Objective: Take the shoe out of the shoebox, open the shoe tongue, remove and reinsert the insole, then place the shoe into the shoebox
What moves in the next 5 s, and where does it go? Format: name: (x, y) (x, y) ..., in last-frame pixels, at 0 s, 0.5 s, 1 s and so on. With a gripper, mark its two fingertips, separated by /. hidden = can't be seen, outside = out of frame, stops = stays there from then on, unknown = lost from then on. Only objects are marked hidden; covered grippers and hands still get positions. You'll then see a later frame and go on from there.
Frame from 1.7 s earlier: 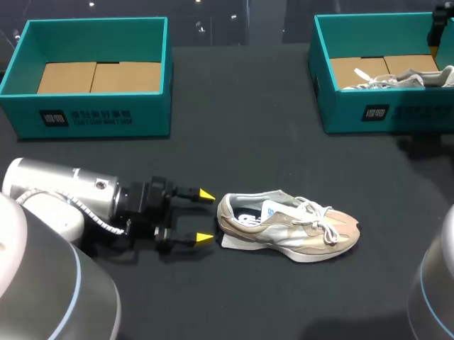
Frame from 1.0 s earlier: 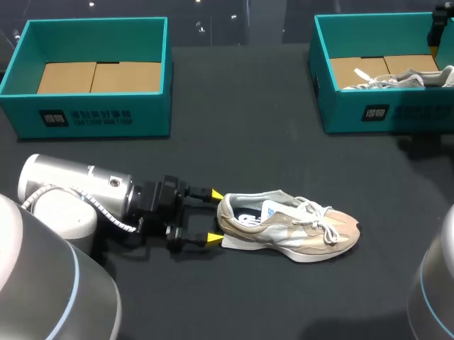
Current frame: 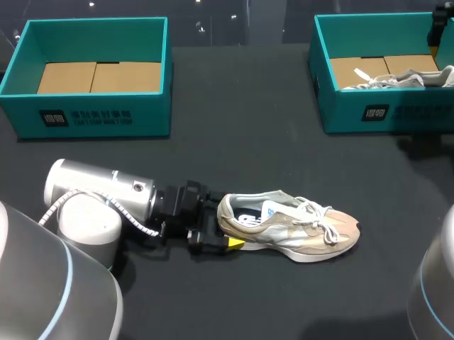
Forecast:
beige and white sneaker: (287, 227) (284, 222) (281, 218) stops
black insole with white logo: (285, 228) (283, 224) (281, 219) stops
robot's left gripper: (245, 210)/(243, 243) (248, 210)/(247, 241) (241, 204)/(242, 234) stops
robot's right gripper: (434, 57)/outside (434, 57)/outside (434, 57)/outside (434, 57)/outside (434, 57)/outside (420, 66)/outside (368, 99)/(413, 103) (318, 134)/(365, 136) (316, 135)/(362, 137) (279, 169)/(325, 171) (262, 171)/(307, 171)

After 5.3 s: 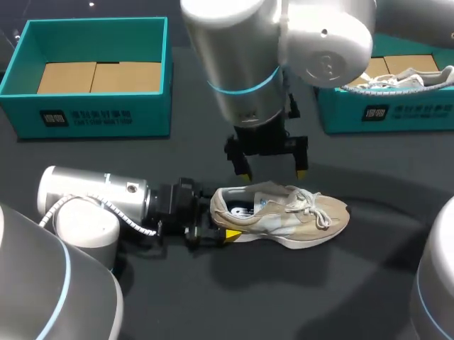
robot's right gripper: (251, 180)/(295, 177) (244, 193)/(286, 187) (241, 202)/(280, 194) (247, 205)/(284, 195) (255, 210)/(291, 197) (267, 206)/(301, 191) (268, 205)/(304, 191) (267, 211)/(291, 202) (277, 203)/(282, 202) (289, 198)/(290, 198) (302, 197)/(303, 197)

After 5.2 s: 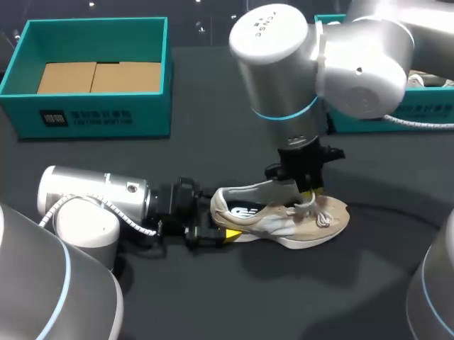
robot's right gripper: (310, 196)/(311, 196) (332, 200)/(333, 199) (337, 203)/(355, 200) (334, 192)/(355, 188) (306, 174)/(325, 164) (270, 171)/(270, 171) (261, 184)/(261, 184) (257, 191)/(257, 191) (243, 201)/(243, 201) (239, 201)/(239, 200) (240, 209)/(240, 209)

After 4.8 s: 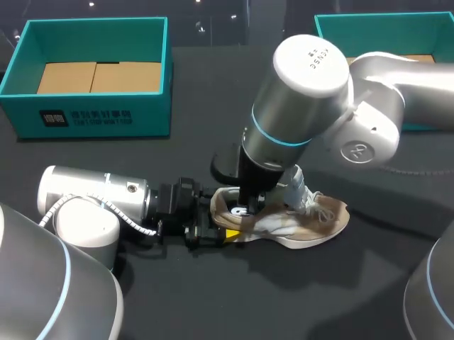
black insole with white logo: (279, 217) (279, 217) (279, 217) (279, 217) (279, 217) (280, 215) (280, 211) (271, 207) (257, 201) (252, 200) (252, 200)
robot's right gripper: (241, 206)/(241, 206) (246, 209)/(246, 209) (265, 216)/(268, 206) (269, 220)/(272, 208) (271, 225)/(272, 220) (273, 224)/(273, 222) (280, 211)/(280, 209) (266, 204)/(266, 202) (249, 202)/(249, 200) (248, 205)/(244, 191) (243, 204)/(240, 193)

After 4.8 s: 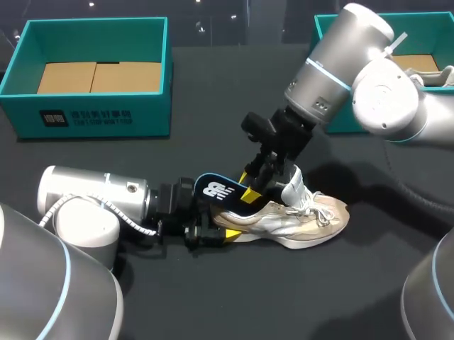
black insole with white logo: (252, 200) (252, 200) (252, 200) (243, 195) (234, 191) (227, 171) (221, 151) (261, 143) (275, 160) (287, 172) (297, 182)
robot's right gripper: (244, 203)/(241, 192) (239, 205)/(236, 196) (232, 210)/(230, 203) (220, 200)/(219, 198) (213, 196)/(213, 195) (183, 159)/(182, 158) (194, 149)/(193, 147) (235, 134)/(234, 133) (250, 144)/(249, 143) (266, 155)/(266, 154) (275, 162)/(274, 160)

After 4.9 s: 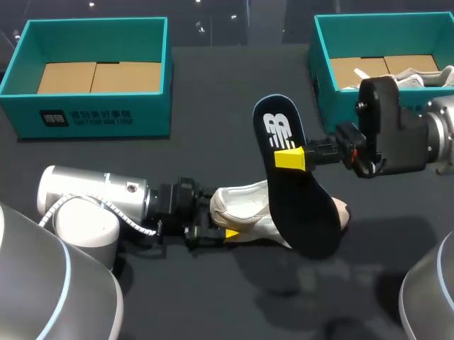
robot's left gripper: (239, 204)/(240, 233) (239, 204)/(240, 233) (236, 201)/(237, 233) (222, 196)/(221, 230) (216, 192)/(216, 225) (215, 190)/(212, 225) (225, 191)/(222, 226) (226, 192)/(224, 227) (237, 177)/(236, 212) (254, 170)/(254, 205) (262, 187)/(263, 207)
robot's right gripper: (273, 160)/(273, 159) (279, 168)/(279, 166) stops

